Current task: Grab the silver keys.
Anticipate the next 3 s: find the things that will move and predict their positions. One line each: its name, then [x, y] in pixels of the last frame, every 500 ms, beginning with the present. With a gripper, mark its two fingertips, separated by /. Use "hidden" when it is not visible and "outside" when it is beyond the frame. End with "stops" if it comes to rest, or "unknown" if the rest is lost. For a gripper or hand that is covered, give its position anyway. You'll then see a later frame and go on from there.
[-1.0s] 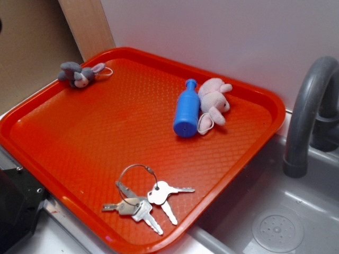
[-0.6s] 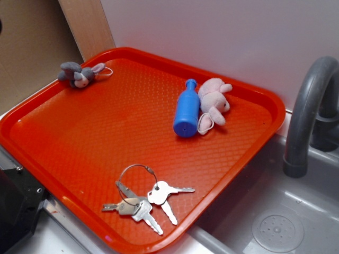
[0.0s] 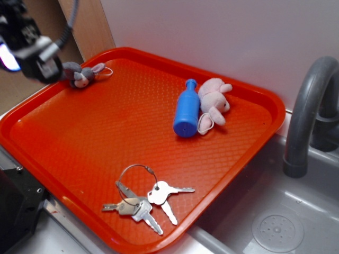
silver keys on ring: [146, 200] [146, 200] [146, 200] [146, 200] [146, 200] [130, 168] [81, 68]
robot's right gripper: [22, 70]/[48, 80] [78, 126]/[107, 145] [116, 146]/[144, 162] [137, 173]/[161, 194] [142, 181]/[152, 191] [135, 155]/[140, 160] [78, 43]/[84, 45]

